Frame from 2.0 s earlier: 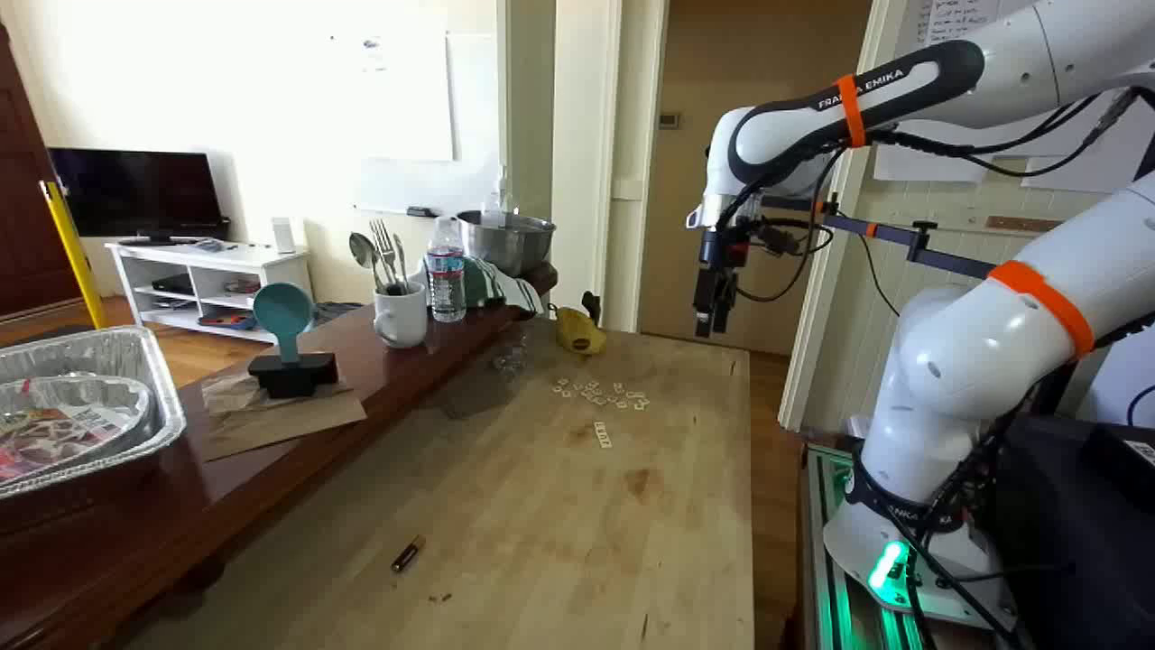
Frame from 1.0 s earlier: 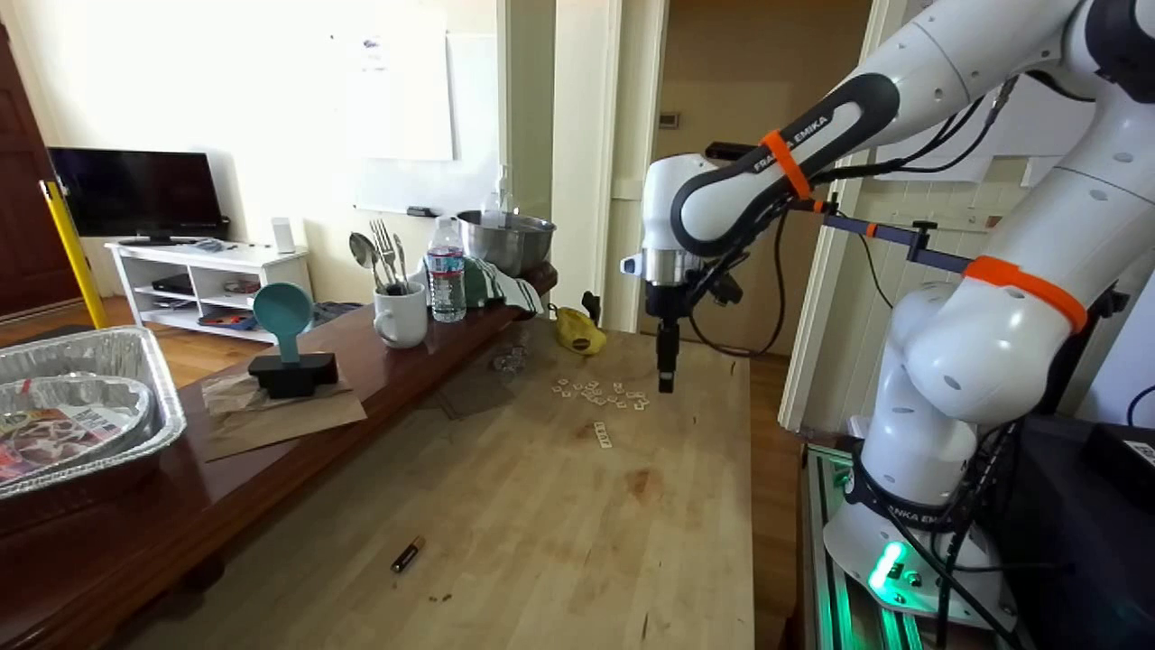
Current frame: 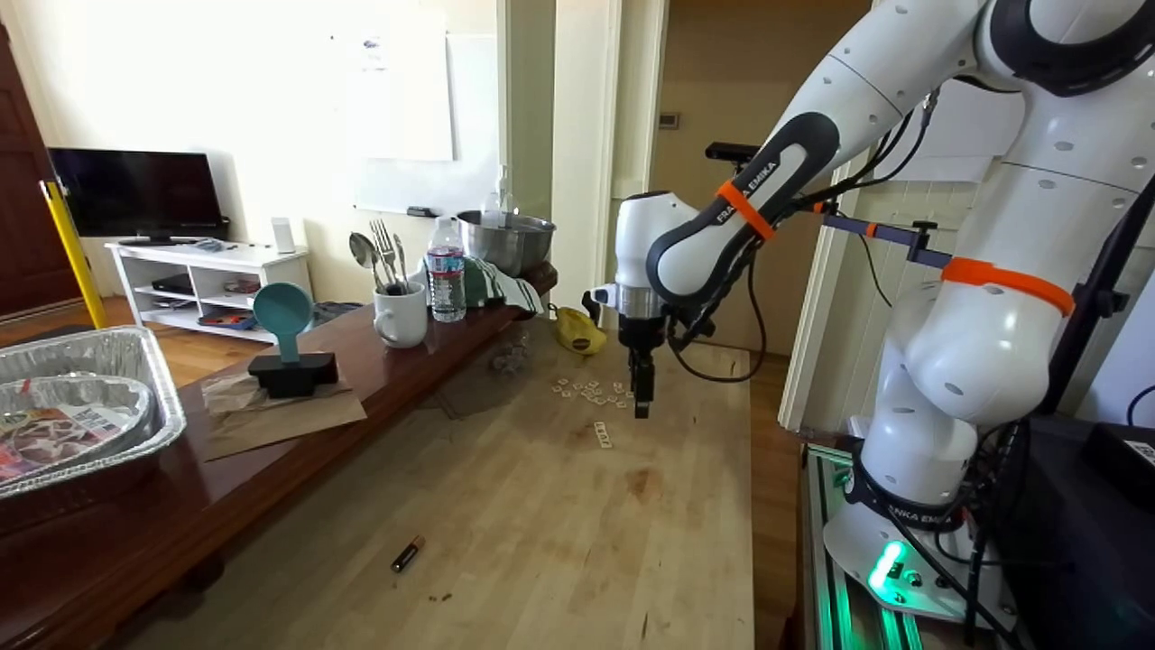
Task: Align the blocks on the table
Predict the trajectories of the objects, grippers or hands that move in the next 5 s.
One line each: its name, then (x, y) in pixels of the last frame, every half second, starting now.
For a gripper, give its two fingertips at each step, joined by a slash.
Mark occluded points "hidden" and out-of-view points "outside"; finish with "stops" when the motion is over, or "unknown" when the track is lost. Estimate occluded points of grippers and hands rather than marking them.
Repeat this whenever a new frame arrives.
small white letter tile: (605, 444) (605, 444) (605, 444) (605, 444) (605, 444) (604, 444) (602, 444) (608, 442) (618, 439) (641, 430) (662, 417)
gripper: (636, 392)/(641, 416) (622, 411)/(623, 421) (608, 426)/(608, 427) (608, 429)/(608, 429) (604, 434)/(604, 434) (600, 444)/(600, 444) (593, 447)/(593, 447) (594, 447)/(594, 448) (610, 445)/(610, 445) (633, 432)/(633, 432) (658, 417)/(658, 417)

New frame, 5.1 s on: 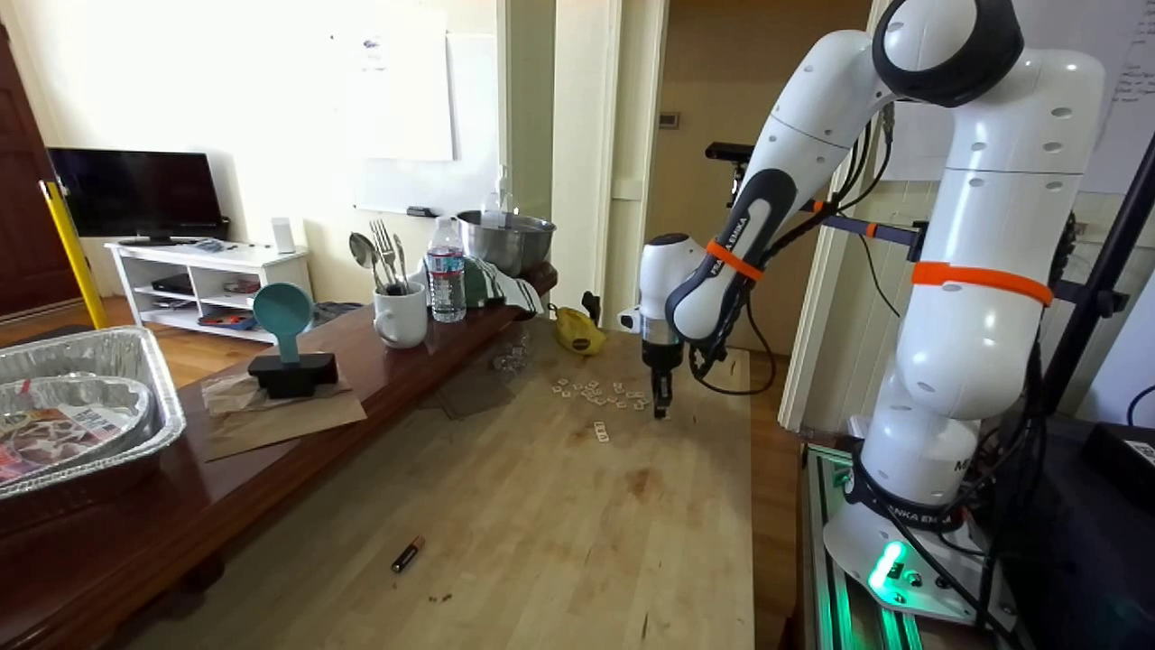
gripper: (659, 415)/(659, 416) (646, 402)/(646, 402) (630, 401)/(630, 401) (620, 402)/(620, 402) (624, 399)/(624, 400) (613, 398)/(613, 398) (615, 399)/(615, 399) (616, 402)/(616, 402) (619, 408)/(619, 408) (617, 411)/(617, 411) (616, 420)/(616, 421)

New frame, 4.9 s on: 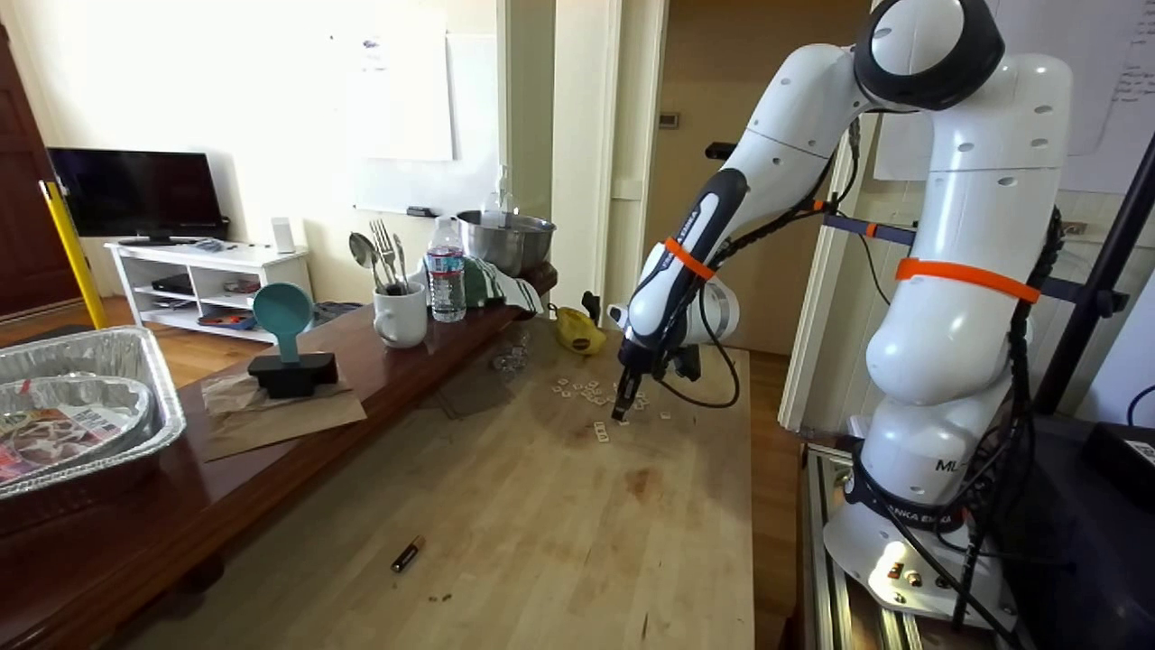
small white letter tile: (623, 422) (621, 429) (622, 436) (622, 441) stops
gripper: (616, 418)/(616, 418) (614, 426)/(614, 426) (614, 432)/(614, 432) (615, 438)/(614, 438) stops

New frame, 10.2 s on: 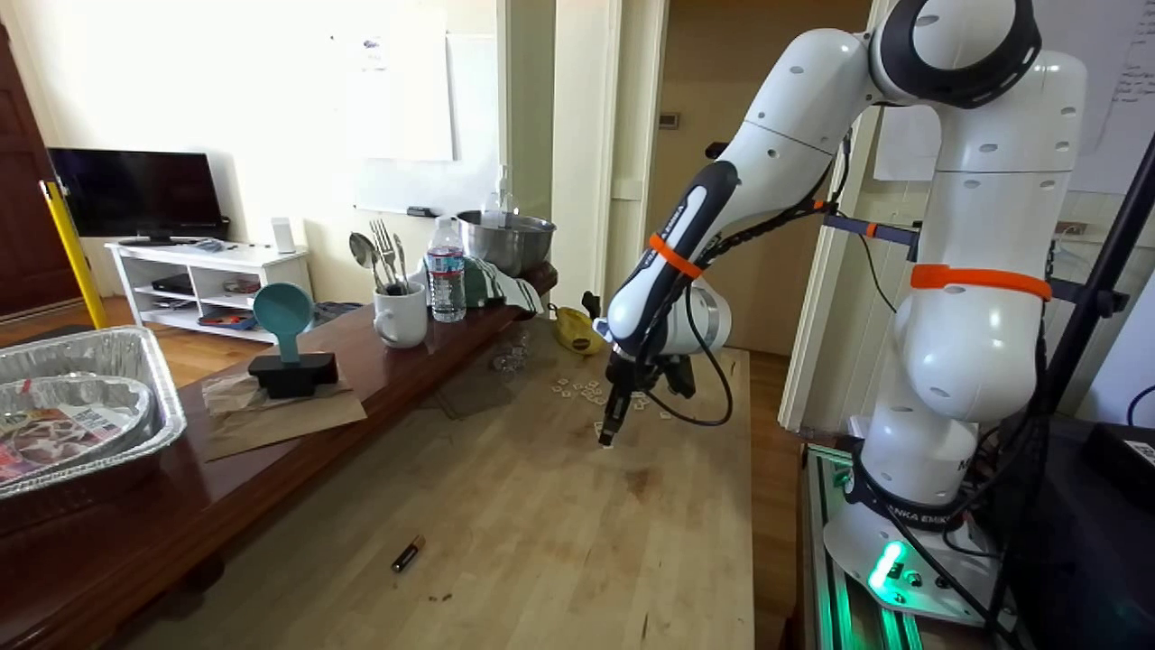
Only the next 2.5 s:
gripper: (604, 442)/(604, 443) (604, 442)/(604, 442) (601, 435)/(601, 435) (597, 427)/(597, 431) (597, 411)/(599, 433) (599, 397)/(607, 427)

